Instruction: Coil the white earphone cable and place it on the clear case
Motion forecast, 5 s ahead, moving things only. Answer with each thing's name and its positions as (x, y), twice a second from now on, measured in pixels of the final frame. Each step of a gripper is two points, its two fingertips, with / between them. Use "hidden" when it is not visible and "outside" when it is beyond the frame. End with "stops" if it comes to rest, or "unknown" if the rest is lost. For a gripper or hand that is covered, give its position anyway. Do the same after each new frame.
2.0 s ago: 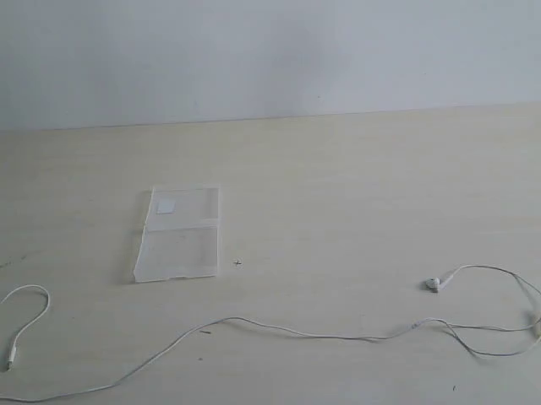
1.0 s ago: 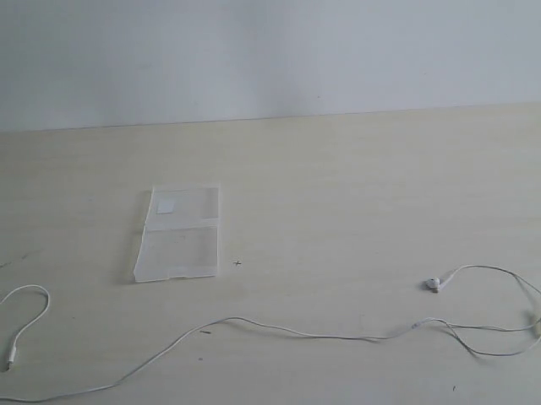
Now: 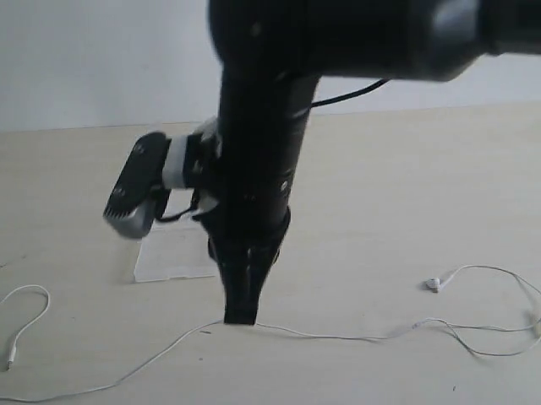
white earphone cable: (287, 331) (287, 331) (287, 331) (287, 331) (287, 331) (287, 331) (287, 331) (281, 286) (218, 156) (225, 138) (288, 128)
robot's right gripper: (237, 283)/(237, 283) (219, 338)/(222, 296) (238, 327)/(244, 287) (233, 330)/(240, 290) (235, 335)/(243, 296) (223, 346)/(236, 310) (237, 332)/(238, 330) (224, 275)/(224, 274) outside outside outside

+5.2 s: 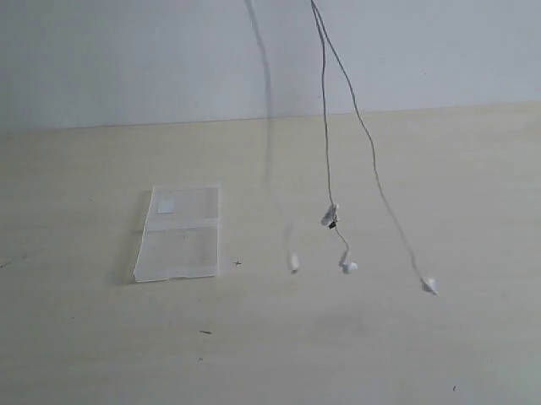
white earphone cable: (323, 118) (142, 157) (232, 141) (320, 127) (279, 155) (241, 167) (199, 138) (126, 181) (118, 173) (110, 165) (47, 279)
robot's left gripper: outside outside outside (60, 212)/(60, 213) (100, 162)/(130, 189) (102, 139)/(129, 164) (99, 121)/(127, 151) (164, 172)/(165, 172) (84, 102)/(85, 102) outside outside
robot's right gripper: outside outside outside outside outside outside outside outside outside (323, 103)/(325, 102) (128, 292)/(179, 229)

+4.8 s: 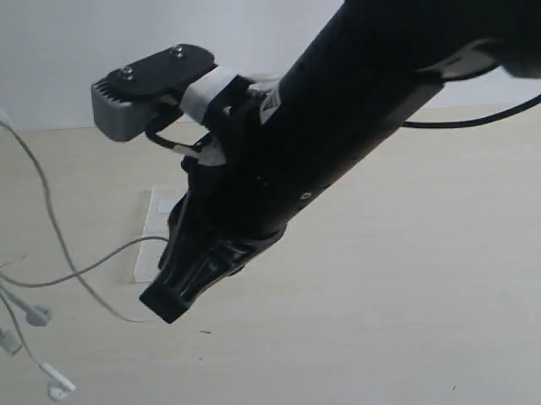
white earphone cable: (55, 274) (35, 287) (30, 240) (42, 240) (10, 236) (24, 228) (30, 228) (21, 240) (21, 239) (21, 237) (15, 249)
robot's right gripper: (172, 273)/(179, 263) (12, 274)/(94, 190) outside/(75, 148) outside/(32, 131) outside/(14, 132) outside outside outside outside outside outside

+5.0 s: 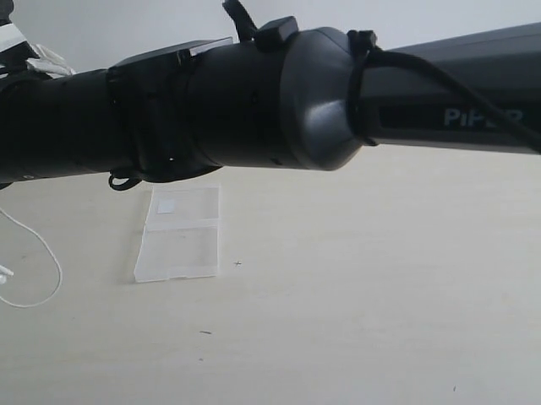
white earphone cable: (15, 249) (17, 238) (16, 223) (27, 216) (36, 215) (43, 215) (64, 211) (139, 190) (214, 169) (250, 158) (212, 152)
robot's right gripper: outside outside outside outside outside outside outside (110, 180)/(110, 180) (140, 112)/(140, 112) (222, 146)/(222, 146) (204, 143)/(205, 143)

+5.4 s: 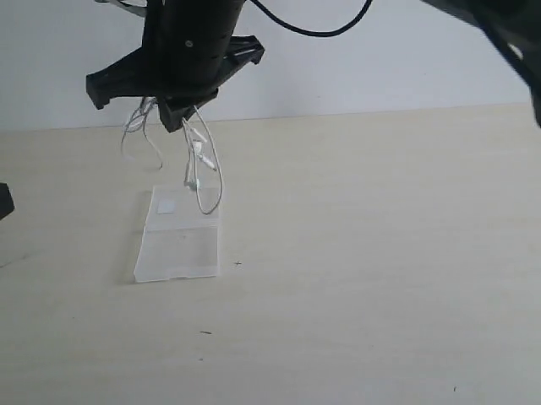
white earphone cable: (182, 148) (189, 185) (190, 210) (184, 217) (178, 225) (180, 235) (184, 227) (183, 221) (182, 227) (181, 232) (175, 231)
robot's left gripper: (14, 192)/(14, 192) (39, 247)/(40, 247) (46, 275)/(46, 275) (47, 276)/(48, 276) (40, 270)/(41, 270) (3, 245)/(4, 245) (7, 265)/(8, 265) (9, 277)/(10, 277) (9, 277)/(10, 277) (9, 277)/(10, 277) (34, 293)/(35, 293)
robot's right gripper: (170, 127)/(170, 127) (178, 180)/(178, 180) (184, 195)/(185, 195) (182, 196)/(183, 196) (164, 204)/(164, 204) (184, 233)/(184, 233) (187, 221)/(187, 221) (181, 201)/(181, 201) (167, 199)/(184, 199) (147, 224)/(194, 226) (132, 219)/(181, 225)

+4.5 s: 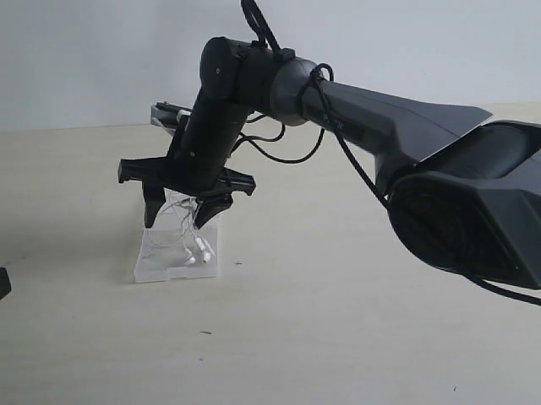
white earphone cable: (181, 232) (175, 231) (173, 230) (172, 229) (171, 227) (171, 226) (169, 223) (169, 221) (170, 222) (171, 222) (177, 224)
robot's left gripper: (9, 277)/(10, 277) (34, 293)/(35, 293) (42, 299)/(43, 299) (40, 223)/(40, 223) (99, 228)/(100, 228) (118, 254)/(118, 254) (144, 241)/(145, 241) (169, 231)/(169, 231) (174, 214)/(174, 214) (169, 215)/(169, 215) (163, 214)/(163, 214)
robot's right gripper: (147, 224)/(194, 226) (132, 219)/(181, 225) (129, 219)/(177, 225) (126, 220)/(174, 225) (126, 218)/(174, 222) (124, 214)/(172, 219) (119, 207)/(166, 213) (114, 202)/(162, 209) (108, 201)/(156, 210) (124, 209)/(172, 214) (123, 201)/(172, 206)

